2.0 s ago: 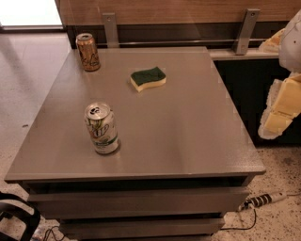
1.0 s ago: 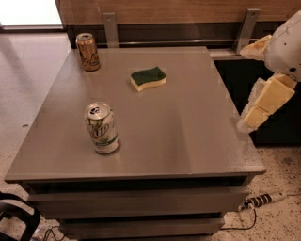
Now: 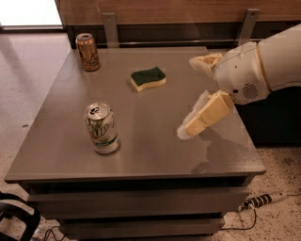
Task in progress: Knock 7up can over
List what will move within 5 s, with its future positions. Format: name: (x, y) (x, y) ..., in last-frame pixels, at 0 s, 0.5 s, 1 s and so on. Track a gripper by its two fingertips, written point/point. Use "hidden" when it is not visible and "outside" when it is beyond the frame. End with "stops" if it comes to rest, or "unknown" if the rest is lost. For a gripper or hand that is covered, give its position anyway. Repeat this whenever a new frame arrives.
silver and green 7up can: (102, 128) (102, 128) (102, 128) (102, 128) (102, 128) (102, 128) (102, 128) (102, 128) (101, 126) (100, 124) (98, 122)
robot gripper: (182, 134)/(191, 62) (148, 137)/(164, 69) (135, 139)/(152, 72) (129, 141)/(146, 76) (122, 147)/(138, 83) (115, 151)/(132, 89) (109, 153)/(126, 93) (106, 153)/(124, 92) (103, 148)/(118, 96) (99, 141)/(111, 103) (95, 134)/(103, 110)

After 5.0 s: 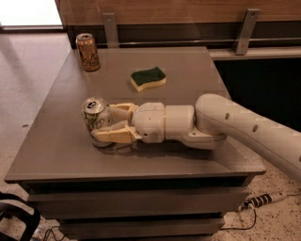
silver and green 7up can: (98, 122) (98, 122) (97, 122) (104, 115) (114, 107) (117, 109) (120, 115) (121, 124) (120, 128) (119, 132) (119, 133)
robot gripper: (95, 134)/(103, 110) (94, 134)/(102, 110) (93, 134)/(102, 110) (99, 127)/(107, 104) (110, 118)/(115, 98) (112, 120)/(118, 100) (115, 126)/(120, 106) (117, 135)/(121, 115) (116, 139)/(121, 119) (115, 142)/(120, 123) (115, 144)/(120, 124)

